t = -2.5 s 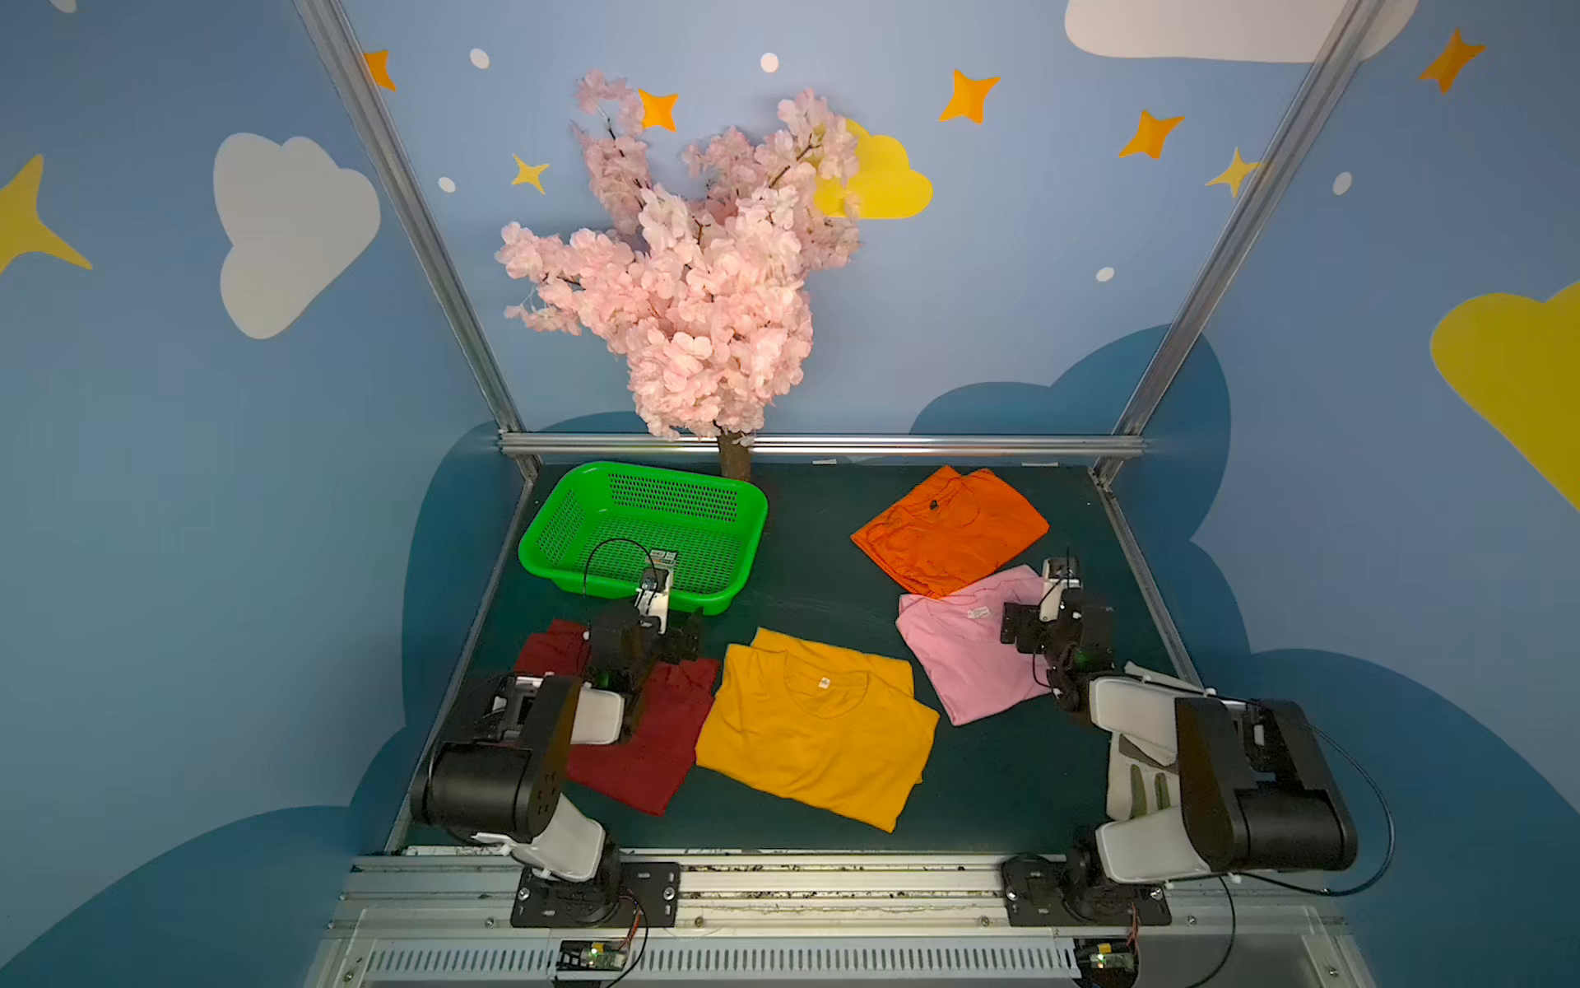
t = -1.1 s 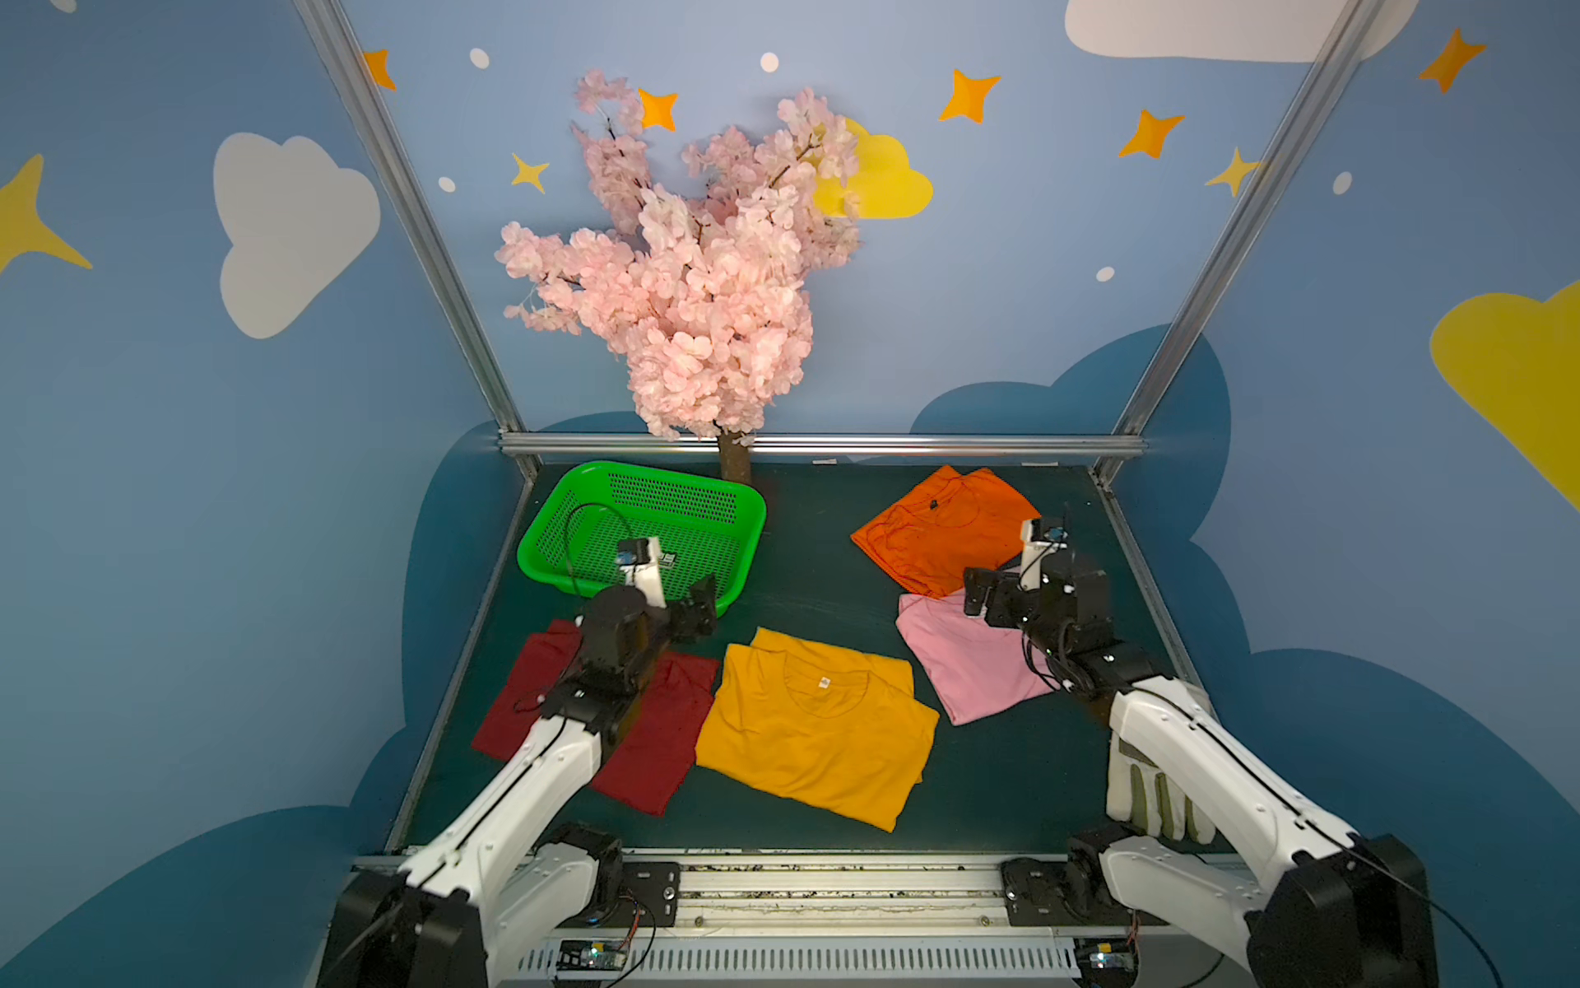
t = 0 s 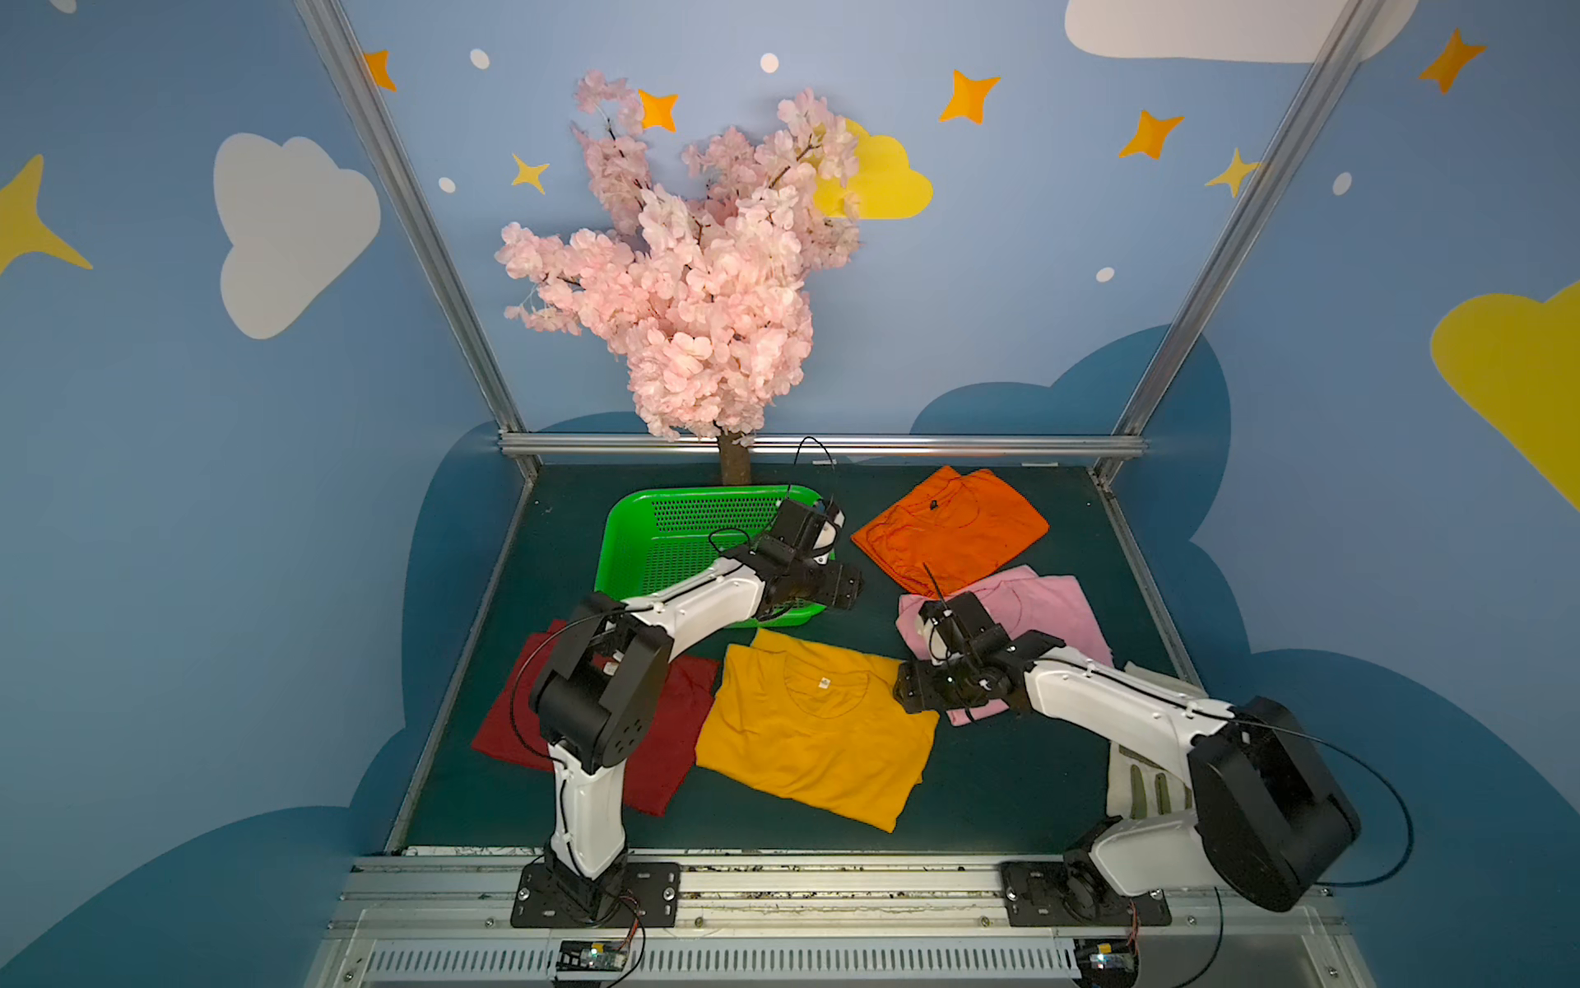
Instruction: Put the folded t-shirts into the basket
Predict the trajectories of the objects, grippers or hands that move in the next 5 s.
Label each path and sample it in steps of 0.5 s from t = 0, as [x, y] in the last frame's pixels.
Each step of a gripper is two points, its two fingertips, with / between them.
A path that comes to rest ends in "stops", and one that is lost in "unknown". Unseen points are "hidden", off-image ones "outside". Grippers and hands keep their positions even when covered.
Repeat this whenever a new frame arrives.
yellow folded t-shirt: [817, 726] [820, 726] [838, 730] [858, 738] [856, 744] [854, 748] [854, 747] [847, 728] [810, 665] [756, 580] [726, 549]
left gripper: [862, 578]/[852, 610] [812, 641]/[798, 681] [800, 740]/[781, 779] [821, 769]/[801, 800] [805, 729]/[792, 751] [793, 697]/[785, 712] [793, 698]/[787, 713] [781, 683]/[776, 697] [741, 624]/[737, 639] [687, 544]/[686, 559] [665, 509]/[665, 524]
right gripper: [899, 669]/[904, 711] [895, 674]/[900, 704] [911, 680]/[916, 695] [924, 679]/[929, 693] [921, 683]/[926, 698] [918, 686]/[923, 701] [917, 683]/[921, 698] [914, 667]/[919, 682] [882, 611]/[887, 626] [830, 534]/[835, 549] [788, 503]/[793, 518]

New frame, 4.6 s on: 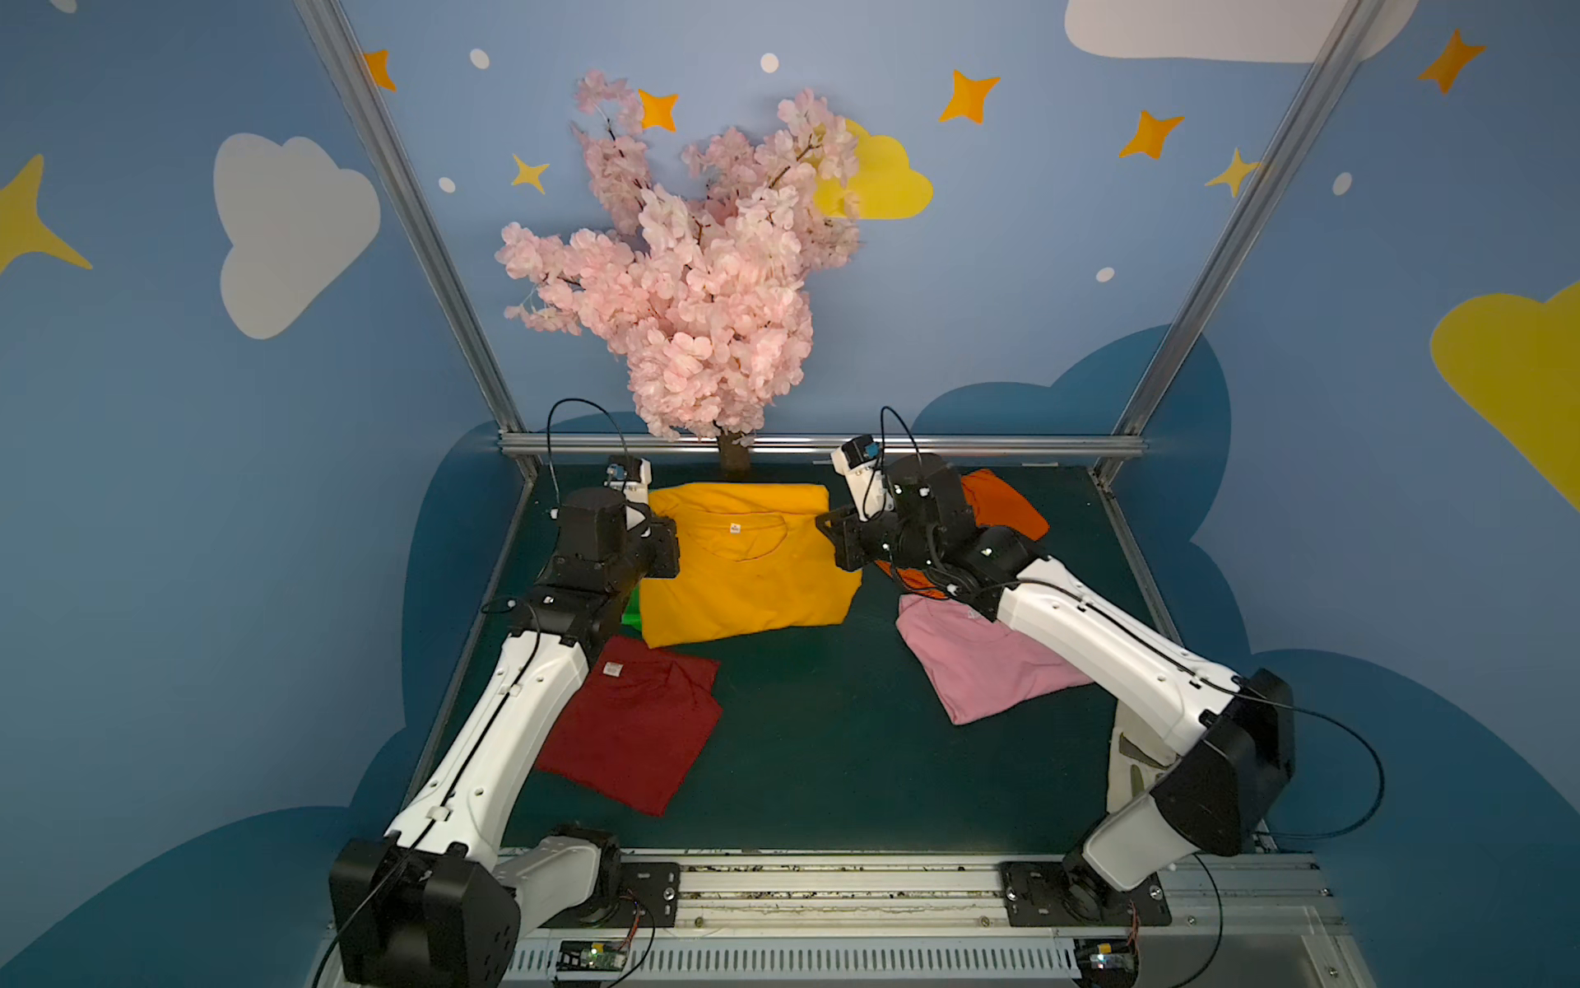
dark red folded t-shirt: [602, 714] [602, 714] [602, 714] [602, 714] [602, 714] [602, 714] [603, 713] [607, 709] [634, 710] [697, 722] [731, 730]
left gripper: [676, 529]/[676, 543] [662, 504]/[662, 519] [671, 514]/[671, 529] [676, 517]/[676, 535] [682, 530]/[681, 557] [697, 598]/[694, 641] [713, 687]/[706, 725] [726, 688]/[720, 716] [755, 697]/[750, 719] [793, 701]/[787, 727] [777, 710]/[769, 744]
right gripper: [820, 519]/[825, 534] [780, 499]/[785, 514] [770, 511]/[775, 526] [768, 513]/[774, 532] [771, 516]/[780, 541] [807, 539]/[822, 578] [858, 604]/[873, 644] [877, 622]/[890, 664] [897, 638]/[908, 683] [899, 662]/[909, 704] [861, 685]/[871, 722]

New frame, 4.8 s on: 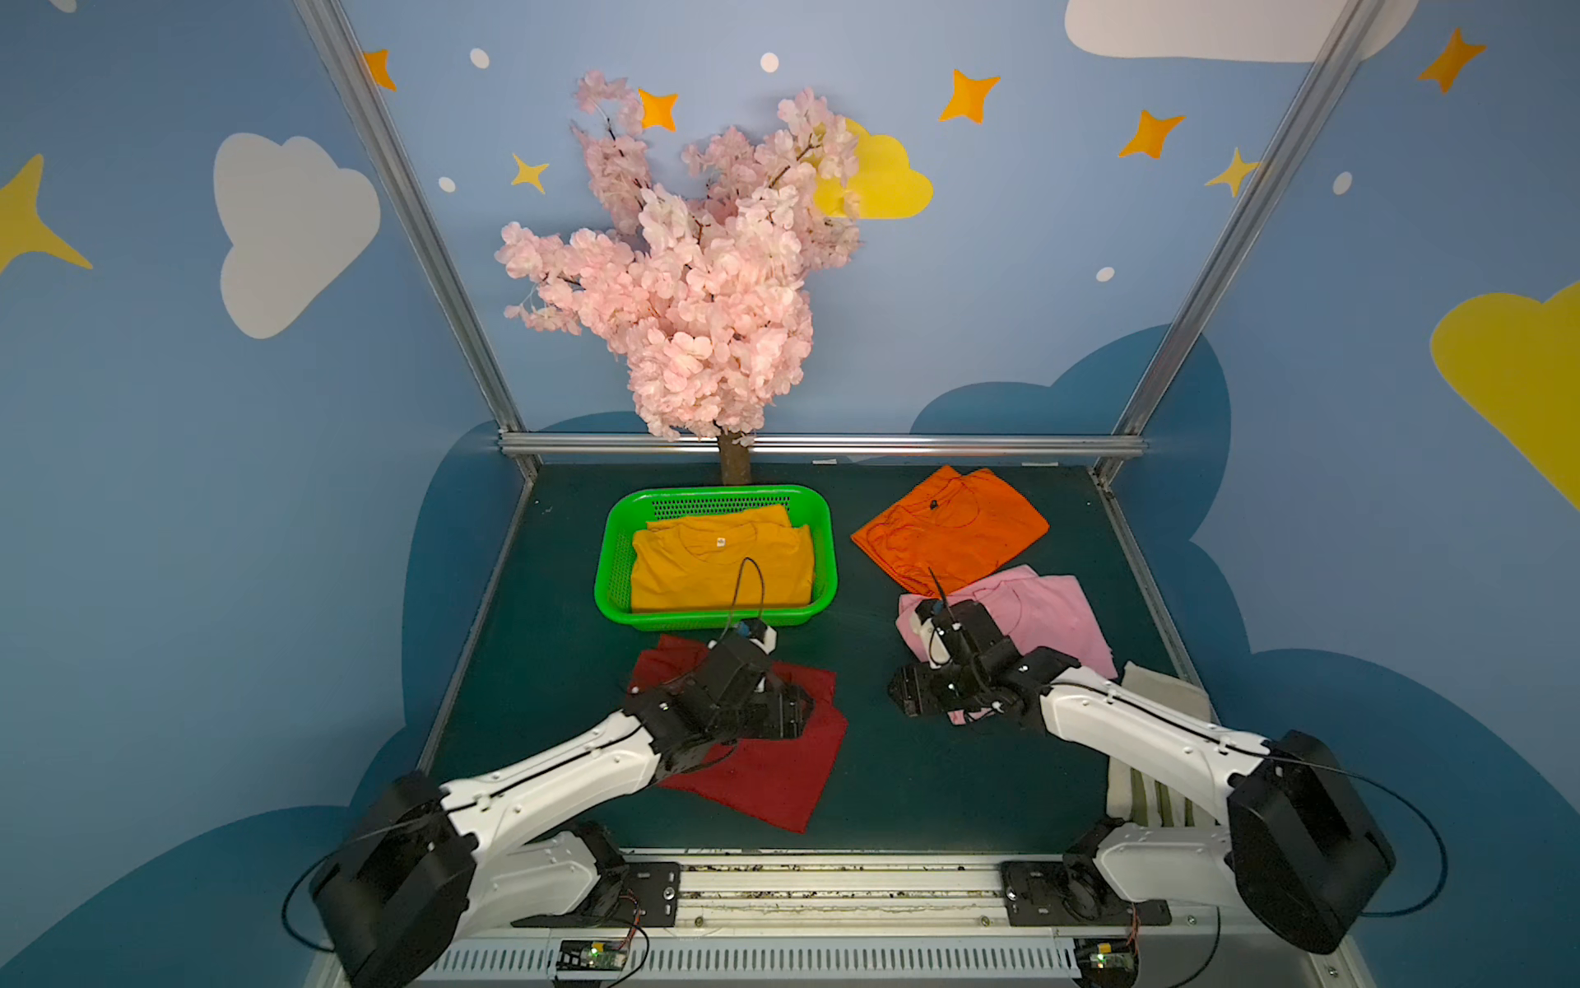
dark red folded t-shirt: [731, 729] [731, 731] [761, 743] [807, 734] [825, 739] [831, 743] [829, 743] [828, 746] [817, 712] [788, 634] [746, 565]
left gripper: [807, 699]/[800, 729] [742, 722]/[735, 761] [777, 758]/[768, 789] [746, 694]/[738, 733] [760, 729]/[749, 765] [752, 711]/[742, 748] [747, 692]/[741, 722] [748, 696]/[744, 714] [736, 672]/[733, 686] [710, 603]/[708, 618] [673, 529]/[674, 543]
right gripper: [894, 677]/[904, 716] [824, 695]/[834, 728] [843, 687]/[848, 706] [888, 680]/[893, 697] [893, 675]/[898, 693] [895, 673]/[900, 689] [892, 671]/[897, 685] [889, 672]/[894, 687] [889, 655]/[894, 669] [875, 601]/[880, 616] [828, 536]/[833, 551]

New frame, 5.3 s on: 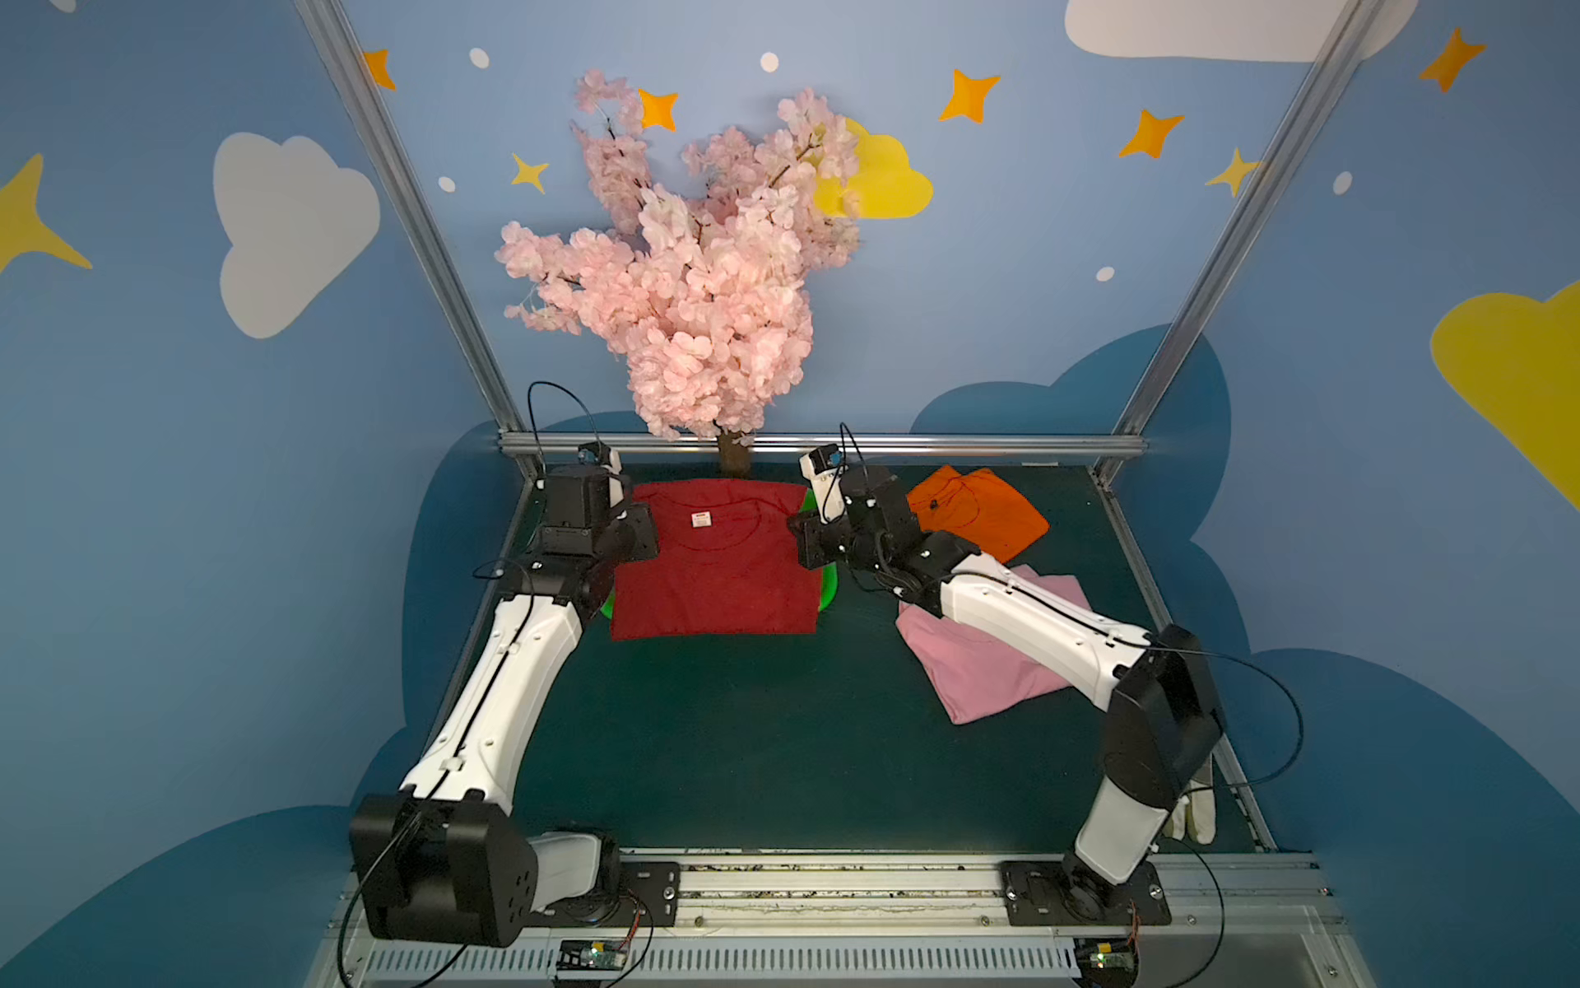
pink folded t-shirt: [1002, 640] [1002, 640] [1002, 640] [1002, 640] [1002, 640] [1000, 642] [935, 686] [908, 704] stops
left gripper: [652, 514]/[654, 529] [669, 511]/[669, 526] [676, 509]/[676, 529] [674, 496]/[674, 538] [760, 580]/[750, 627] [785, 642]/[773, 689] [771, 688]/[759, 732] [795, 700]/[783, 740] [832, 690]/[821, 726] [839, 682]/[832, 705] [832, 684]/[827, 699]
right gripper: [790, 521]/[795, 536] [778, 504]/[783, 519] [775, 519]/[780, 538] [807, 506]/[817, 546] [899, 605]/[908, 645] [918, 655]/[928, 684] [843, 697]/[854, 727] [900, 657]/[901, 690] [975, 601]/[965, 635] [957, 613]/[950, 634] [957, 629]/[952, 644]

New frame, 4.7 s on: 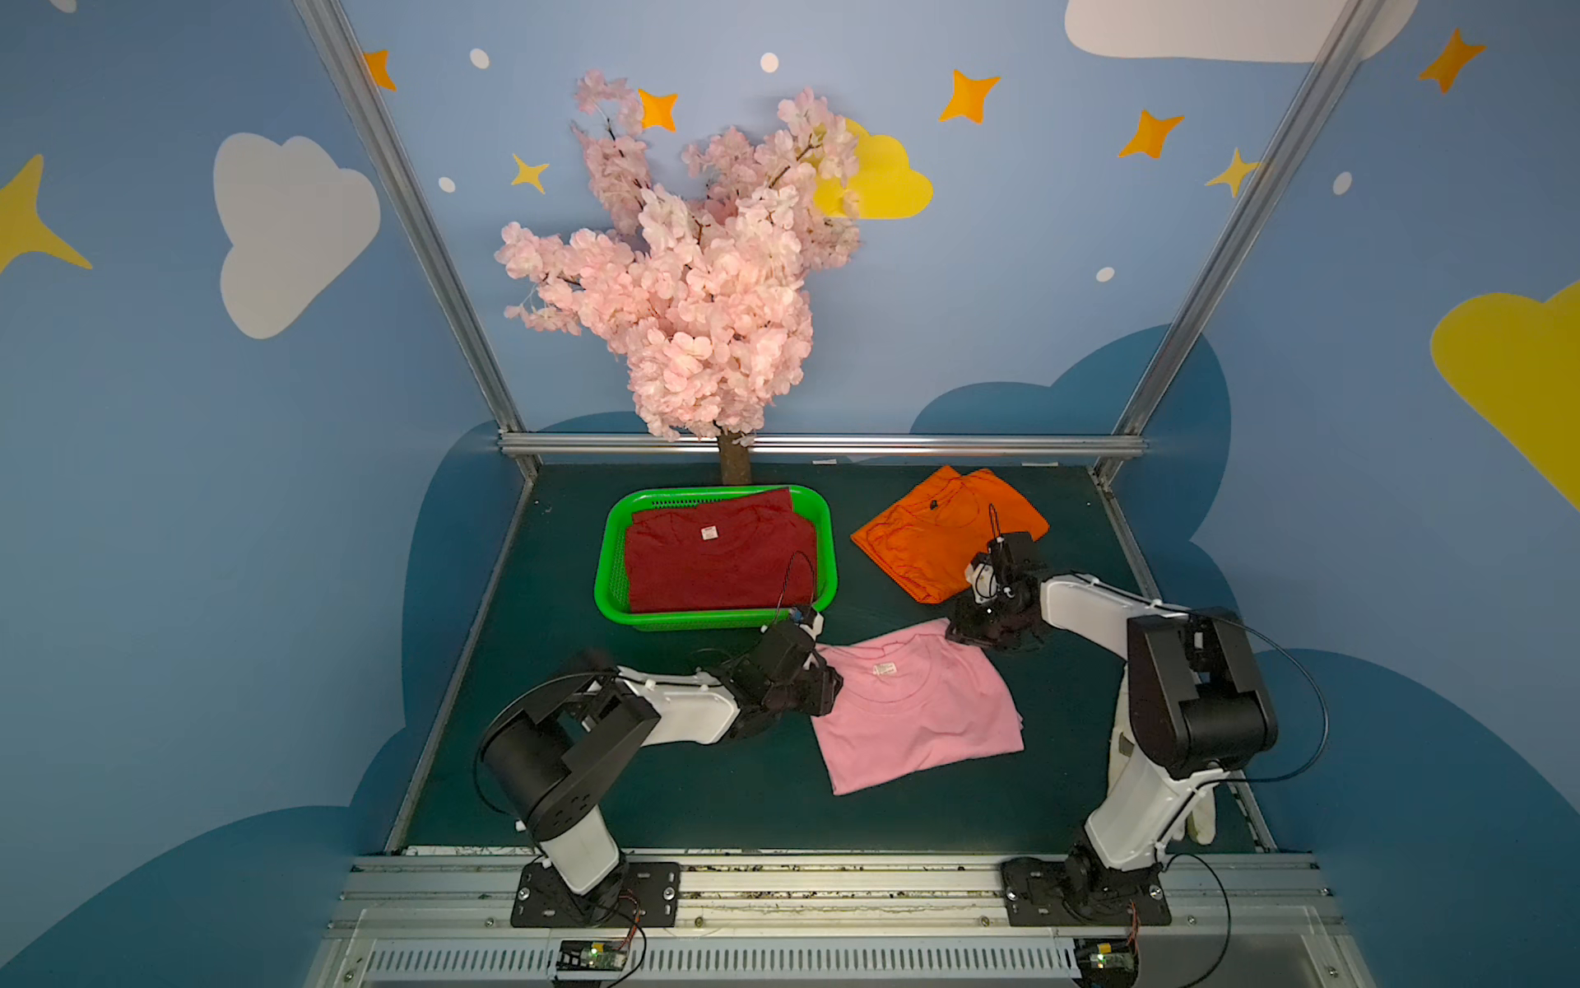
pink folded t-shirt: [908, 704] [908, 719] [879, 694] [809, 622] [745, 583] [718, 570] stops
orange folded t-shirt: [951, 531] [951, 531] [951, 531] [951, 531] [951, 531] [951, 531] [951, 531] [951, 531] [950, 532] [948, 533] [938, 582]
left gripper: [839, 679]/[834, 694] [827, 687]/[822, 701] [800, 669]/[795, 684] [726, 599]/[723, 614] [671, 550]/[672, 565] [655, 528]/[657, 542] [663, 519]/[664, 535] [669, 508]/[670, 535] [691, 521]/[690, 564] [745, 575]/[736, 621] [765, 622]/[754, 667]
right gripper: [953, 620]/[948, 635] [960, 635]/[955, 650] [951, 632]/[951, 647] [888, 576]/[888, 591] [820, 534]/[820, 548] [787, 516]/[787, 531] [780, 513]/[780, 529] [793, 496]/[794, 523] [839, 495]/[843, 532] [895, 548]/[900, 576] [889, 613]/[893, 639]

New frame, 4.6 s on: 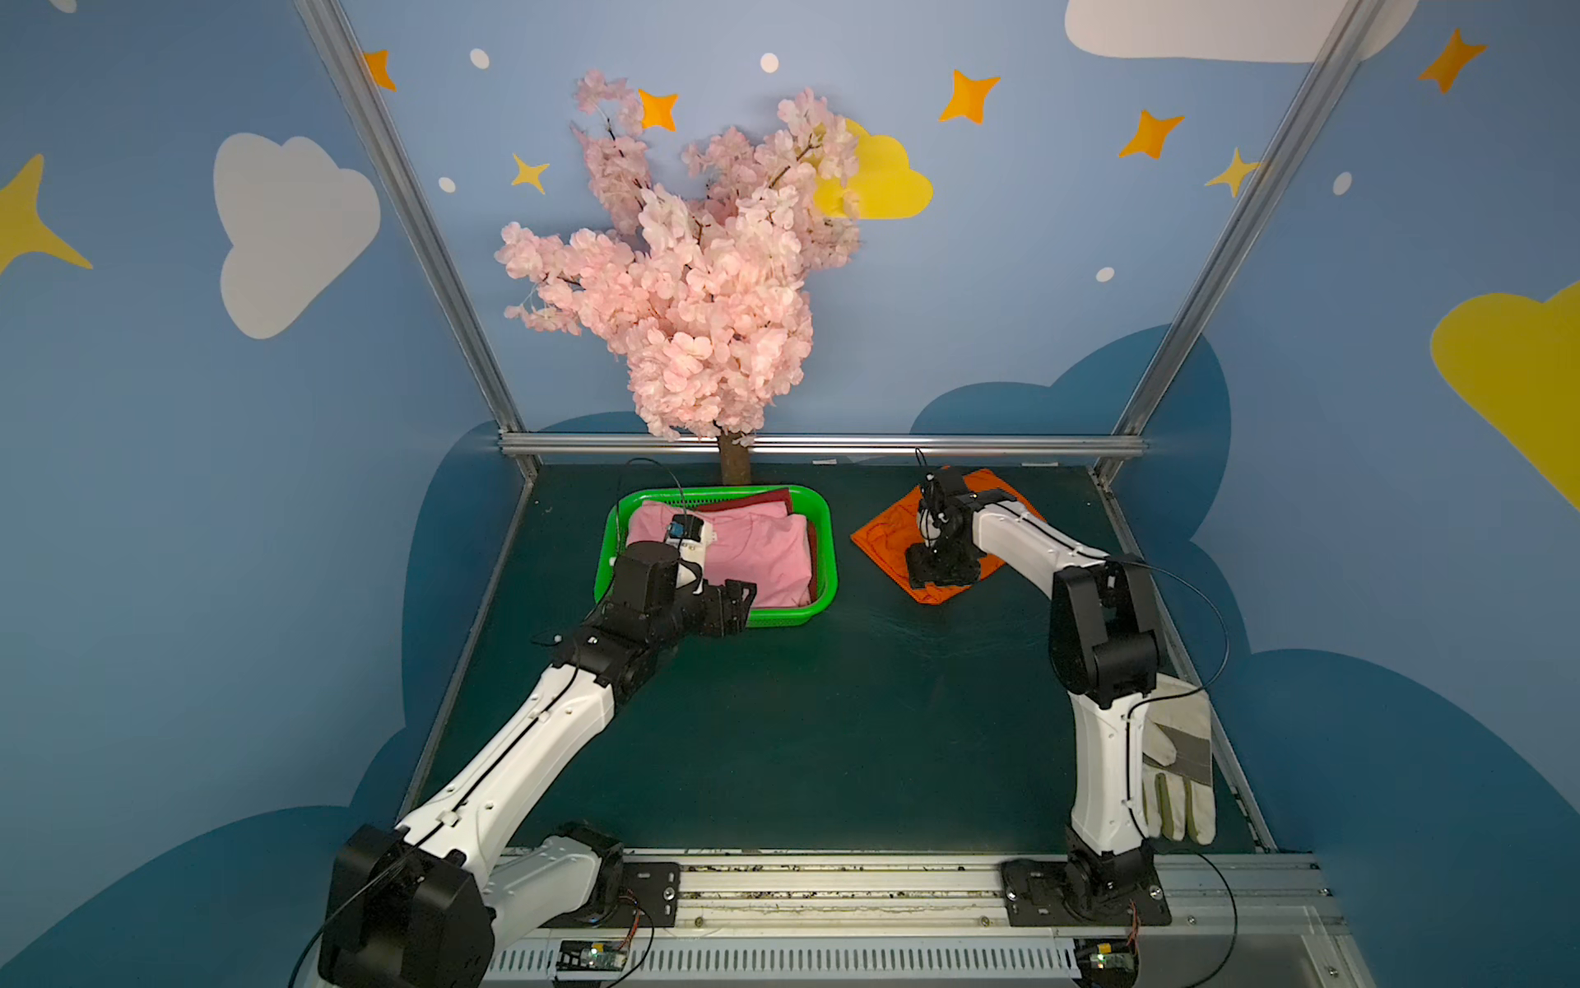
orange folded t-shirt: [948, 534] [936, 594] [923, 655] [918, 679] [920, 679] [918, 685] [914, 695] [909, 705] [861, 669] [784, 594] [728, 566]
left gripper: [755, 585]/[746, 632] [768, 632]/[756, 676] [780, 678]/[766, 719] [810, 709]/[795, 746] [838, 691]/[827, 727] [844, 686]/[836, 716] [836, 688]/[829, 712] [829, 691]/[823, 707] [784, 656]/[778, 671] [703, 576]/[702, 591] [651, 542]/[655, 557]
right gripper: [906, 558]/[911, 585] [884, 626]/[888, 652] [863, 694]/[866, 719] [904, 635]/[894, 669] [944, 598]/[934, 627] [960, 593]/[952, 618] [960, 610]/[953, 630] [960, 627]/[955, 642] [937, 616]/[934, 631] [869, 555]/[869, 570] [801, 517]/[801, 532]

